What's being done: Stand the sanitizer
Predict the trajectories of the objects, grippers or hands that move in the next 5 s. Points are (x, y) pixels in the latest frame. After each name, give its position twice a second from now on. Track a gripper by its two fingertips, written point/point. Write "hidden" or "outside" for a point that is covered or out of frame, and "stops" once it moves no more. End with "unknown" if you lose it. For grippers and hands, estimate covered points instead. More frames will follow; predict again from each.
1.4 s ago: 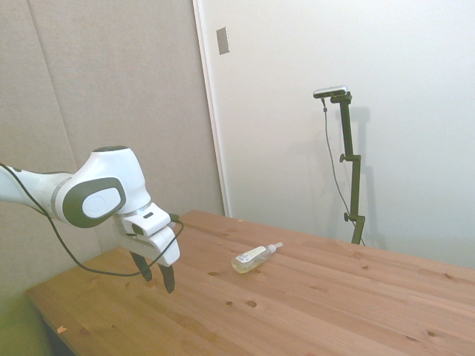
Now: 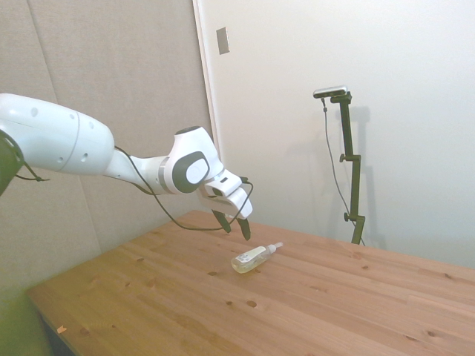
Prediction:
clear sanitizer pump bottle: (254, 258) (254, 258) (254, 258) (254, 258) (254, 258) (254, 258) (255, 257) (258, 251) (254, 243) (240, 244) (226, 245)
gripper: (248, 236)/(231, 230) (275, 237)/(258, 230) (280, 243)/(264, 236) (282, 249)/(266, 243) (282, 252)/(266, 245) (281, 251)/(270, 246) (277, 250)/(273, 248) (280, 237)/(277, 236) (271, 215)/(268, 214) (250, 212)/(248, 211) (228, 218)/(224, 217)

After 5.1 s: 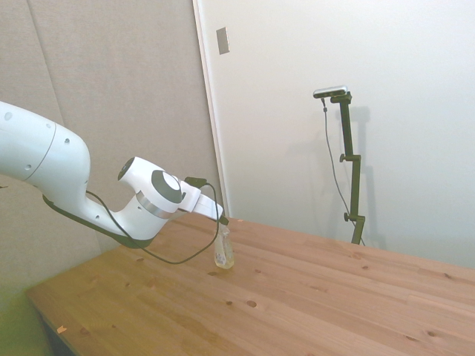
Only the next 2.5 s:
gripper: (226, 220)/(223, 219) (224, 221)/(221, 221) (224, 224)/(217, 222) (223, 228)/(209, 224) (212, 235)/(196, 229) (205, 242)/(183, 237)

